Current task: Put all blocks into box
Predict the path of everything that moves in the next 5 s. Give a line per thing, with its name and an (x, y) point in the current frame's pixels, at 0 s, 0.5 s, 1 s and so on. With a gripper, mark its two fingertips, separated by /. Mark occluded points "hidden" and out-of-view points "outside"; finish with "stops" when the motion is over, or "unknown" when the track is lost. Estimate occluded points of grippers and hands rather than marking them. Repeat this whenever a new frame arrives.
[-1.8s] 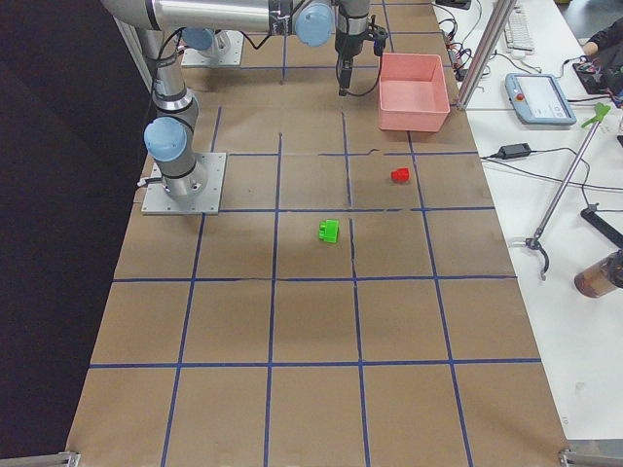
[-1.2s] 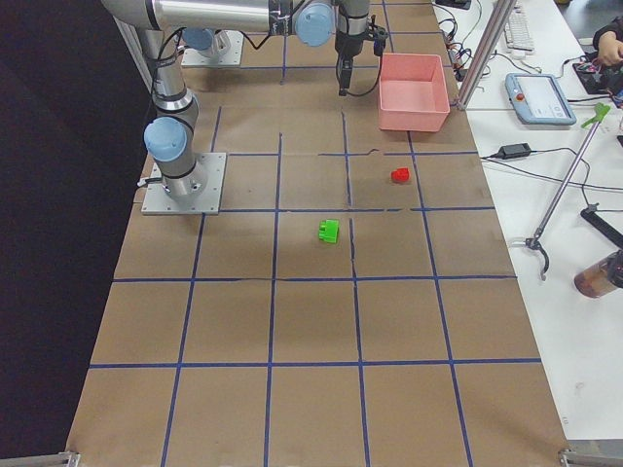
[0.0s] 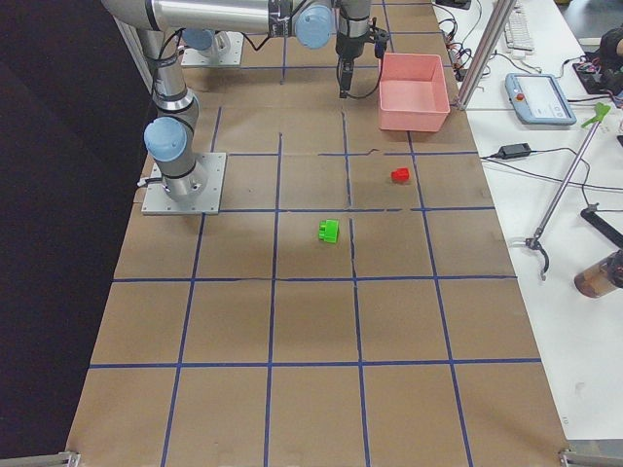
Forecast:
green block: (329, 231) (329, 231) (329, 231) (329, 231) (329, 231) (329, 231) (329, 231) (329, 231) (329, 231) (334, 228) (348, 219)
blue block: hidden hidden hidden hidden hidden (314, 10) (314, 10) (314, 10) (315, 5) (324, 0) (349, 2)
robot's left gripper: outside/(330, 4) outside outside outside outside outside/(321, 3) outside/(320, 9) (313, 4)/(314, 10) outside/(310, 4) outside outside
robot's right gripper: (345, 80)/(344, 99) (348, 86)/(346, 105) (354, 120)/(350, 142) (348, 164)/(344, 189) (341, 191)/(336, 216) (338, 208)/(335, 232) (337, 215)/(334, 239) (332, 216)/(329, 240) (330, 217)/(328, 241) (330, 222)/(328, 239) (341, 221)/(338, 238)

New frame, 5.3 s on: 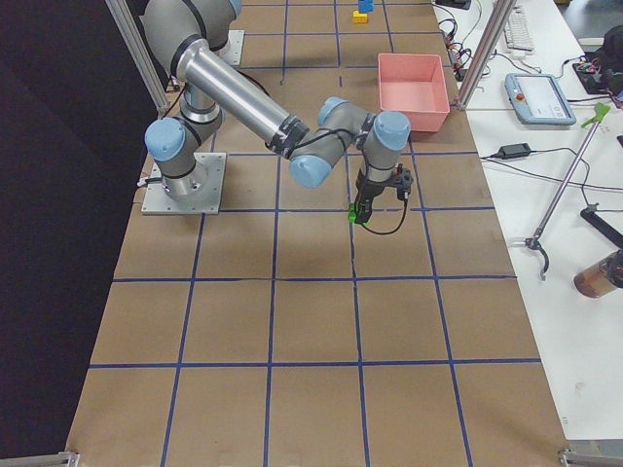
green block: (358, 213) (371, 173) (380, 145) (380, 140) (384, 135) (390, 128) (396, 119) (402, 107) (408, 95) (408, 95) (405, 101)
blue block: (365, 3) hidden hidden hidden hidden hidden hidden hidden (399, 85) stops
robot's left gripper: outside (386, 10)/(386, 14) (398, 33)/(399, 38) (408, 57)/(409, 62) (404, 67)/(406, 75) (401, 41)/(402, 55) (375, 1)/(377, 13) outside outside outside outside/(365, 2)
robot's right gripper: (359, 207)/(358, 225) (376, 161)/(377, 179) (381, 135)/(382, 151) (380, 131)/(382, 147) (382, 131)/(384, 147) (387, 128)/(389, 144) (397, 109)/(400, 123) (406, 88)/(409, 100) (409, 84)/(409, 97) (414, 79)/(415, 97) (405, 77)/(406, 96)

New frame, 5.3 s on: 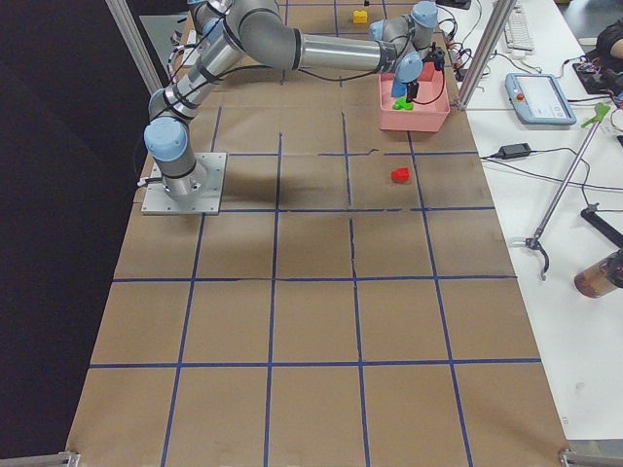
red block: (400, 175) (400, 175) (400, 175) (400, 175) (400, 175) (400, 175) (400, 175) (401, 175) (403, 174) (406, 169) (411, 156)
yellow block: (360, 17) (360, 17) (360, 17) (360, 17) (360, 17) (361, 8) (364, 2) (371, 4) (385, 12) (394, 18) hidden
robot's left gripper: outside/(366, 7) (362, 7)/(364, 16) (361, 10)/(363, 20) (359, 13)/(361, 22) (359, 14)/(360, 21) (361, 3)/(362, 10) outside/(361, 6) (367, 1)/(368, 8) (379, 9)/(380, 17) (395, 18)/(396, 25) (401, 35)/(404, 42)
robot's right gripper: (406, 84)/(409, 101) (408, 80)/(412, 98) (419, 100)/(422, 120) (415, 135)/(421, 156) (403, 153)/(408, 174) (397, 163)/(405, 183) (394, 167)/(402, 185) (397, 169)/(401, 184) (398, 172)/(400, 181) (405, 169)/(407, 177) (416, 151)/(419, 159)

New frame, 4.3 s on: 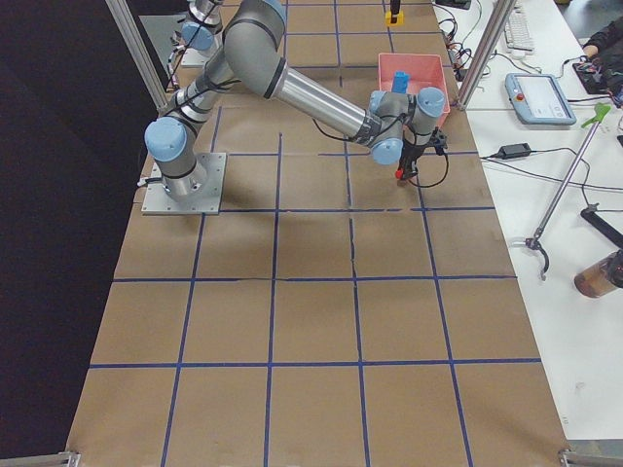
red block: (404, 173) (409, 160) (415, 147) (415, 139) (413, 133) (411, 127) (410, 111) (409, 99) (411, 96) (411, 94) (407, 91)
robot's left gripper: (392, 14)/(392, 22) (398, 27)/(400, 35) (407, 48)/(410, 56) (413, 51)/(416, 59) (411, 50)/(414, 58) (411, 47)/(415, 57) (395, 16)/(395, 26) outside/(357, 7) outside/(338, 2) stops
robot's right gripper: (400, 171)/(402, 179) (414, 158)/(417, 166) (414, 139)/(416, 147) (409, 128)/(412, 136) (408, 125)/(410, 133) (408, 125)/(410, 133) (406, 111)/(408, 118) (410, 87)/(410, 93) (411, 91)/(411, 98) (409, 82)/(409, 98) (405, 78)/(404, 94)

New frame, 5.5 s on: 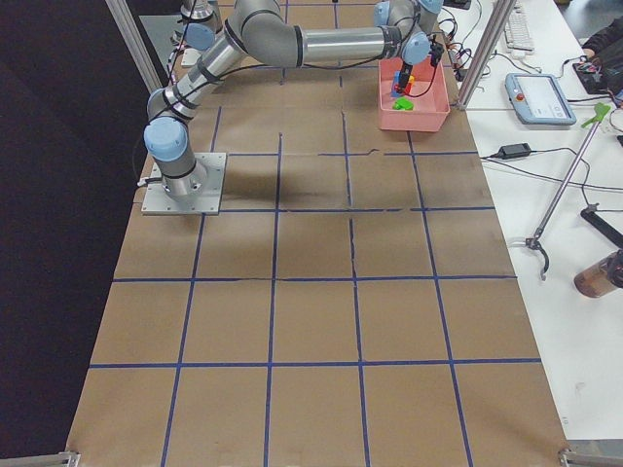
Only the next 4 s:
robot's right gripper: (403, 75)/(399, 92) (405, 75)/(406, 92) (410, 74)/(418, 90) (418, 82)/(427, 98) (415, 85)/(421, 103) (374, 71)/(379, 89) (346, 66)/(349, 85) (341, 66)/(343, 85) (341, 66)/(343, 85)

